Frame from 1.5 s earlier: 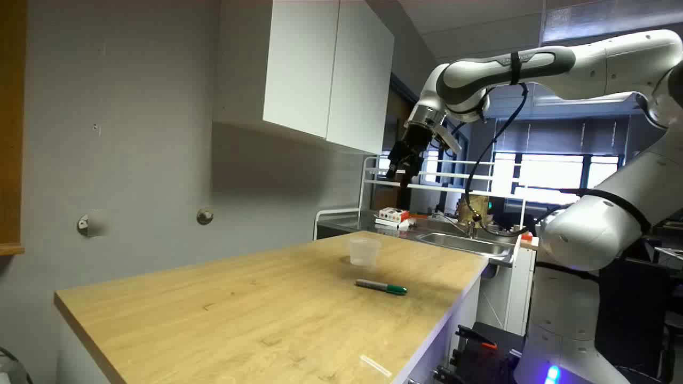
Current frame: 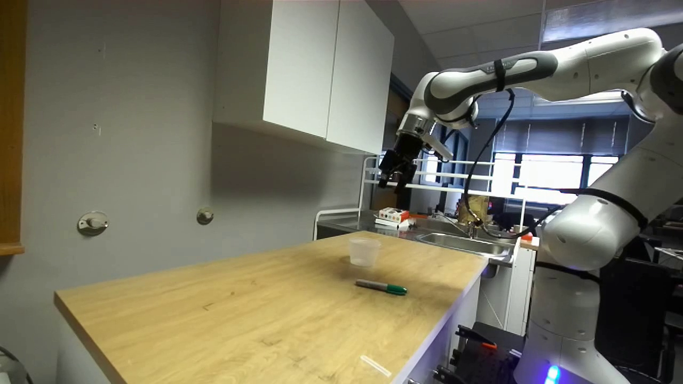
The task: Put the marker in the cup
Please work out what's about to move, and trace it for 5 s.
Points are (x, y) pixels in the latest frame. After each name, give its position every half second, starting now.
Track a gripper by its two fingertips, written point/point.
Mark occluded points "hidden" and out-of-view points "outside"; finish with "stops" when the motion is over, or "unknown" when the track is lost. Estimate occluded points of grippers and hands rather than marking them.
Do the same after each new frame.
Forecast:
green-capped marker: (381, 287) (381, 287) (381, 287) (381, 287) (381, 287) (372, 279) (354, 248) (347, 212) (359, 207) (366, 217) (365, 226)
gripper: (396, 193)/(381, 188) (377, 233)/(362, 234) (380, 260)/(366, 266) (382, 274)/(371, 282) (377, 283)/(371, 288) (369, 280)/(367, 281) (342, 241)/(338, 242) (344, 202)/(340, 202) (361, 199)/(357, 198) (369, 216)/(364, 215) (370, 224)/(365, 223)

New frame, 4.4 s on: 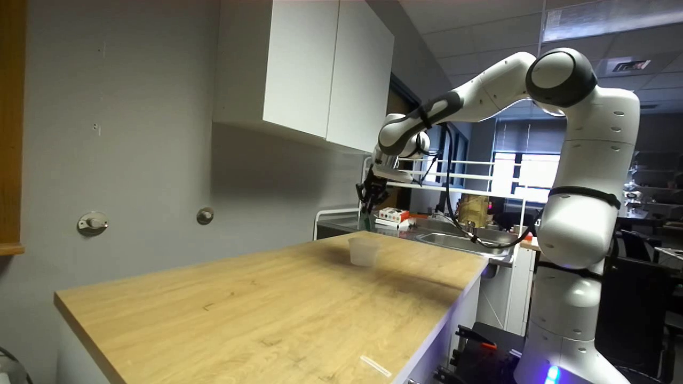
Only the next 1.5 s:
green-capped marker: (366, 215) (365, 224) (363, 234) (365, 250)

